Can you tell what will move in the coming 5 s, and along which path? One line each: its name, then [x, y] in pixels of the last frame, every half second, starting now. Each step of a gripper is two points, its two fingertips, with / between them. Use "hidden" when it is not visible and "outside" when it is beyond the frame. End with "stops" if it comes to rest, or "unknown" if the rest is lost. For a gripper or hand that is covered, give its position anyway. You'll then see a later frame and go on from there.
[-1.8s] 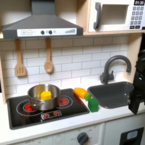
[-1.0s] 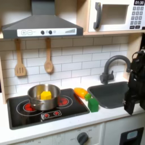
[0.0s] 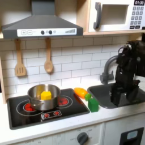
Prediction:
gripper: [115, 103]/[127, 100] [107, 99]/[119, 96] [101, 93]/[113, 91] [95, 91]/[107, 88] [92, 93]/[103, 90] [92, 96]/[103, 94] [91, 100]/[102, 98] [90, 103]/[101, 101] [90, 106]/[100, 104] [88, 107]/[99, 105] [88, 107]/[98, 106]

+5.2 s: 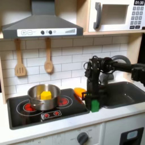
green block: [94, 105] [94, 104] [94, 102] [92, 97] [90, 91] [87, 86] [78, 83] [71, 83] [62, 84] [55, 86] [50, 87]
gripper: [90, 108]/[97, 107] [91, 108]/[96, 107] [90, 104]/[95, 103] [90, 98]/[96, 97] [88, 93]/[94, 91] [82, 87]/[88, 86] [72, 85]/[78, 83] [66, 85]/[72, 83] [57, 87]/[63, 85] [50, 88]/[55, 86] [44, 89]/[50, 86]

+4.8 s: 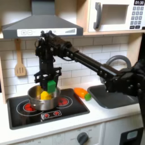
green block: [51, 86] [49, 88] [48, 89] [46, 90] [45, 91] [41, 98] [41, 100] stops
gripper: [45, 89]/[51, 86] [43, 90]/[49, 87] [43, 91]/[48, 89] [41, 92]/[47, 90] [40, 93]/[46, 91] [37, 93]/[48, 89] [40, 93]/[51, 89] [43, 92]/[54, 88] [45, 90]/[56, 87] [46, 91]/[58, 87] [56, 90]/[67, 87]

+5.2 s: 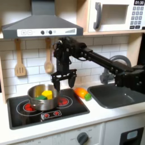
gripper: [58, 89]/[69, 86] [64, 89]/[75, 86] [71, 88]/[82, 85] [77, 86]/[88, 85] [77, 89]/[88, 88] [78, 92]/[88, 91] [79, 94]/[90, 93] [79, 96]/[90, 95] [79, 97]/[89, 96] [80, 96]/[90, 95] [80, 98]/[91, 96]

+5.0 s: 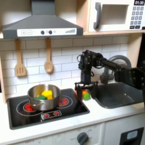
orange toy carrot: [83, 94] [85, 93] [85, 92] [85, 92] [86, 89] [86, 84] [84, 81] [81, 77] [74, 74] [66, 75] [57, 78]
gripper: [80, 98]/[91, 96] [82, 97]/[91, 95] [83, 96]/[88, 95] [83, 95]/[89, 94] [84, 92]/[90, 91] [85, 87]/[91, 86] [84, 84]/[90, 83] [80, 82]/[86, 80] [74, 78]/[80, 77] [65, 80]/[71, 79] [57, 83]/[63, 81]

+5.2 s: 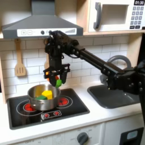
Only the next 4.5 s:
orange toy carrot: [54, 79] [51, 83] [47, 88] [44, 92] [43, 93] [42, 94] stops
gripper: [54, 84]/[60, 82] [50, 86]/[56, 84] [45, 87]/[52, 85] [43, 89]/[55, 84] [43, 90]/[55, 86] [43, 90]/[54, 86] [43, 90]/[55, 86] [43, 90]/[55, 86] [45, 90]/[55, 85] [43, 87]/[54, 82]

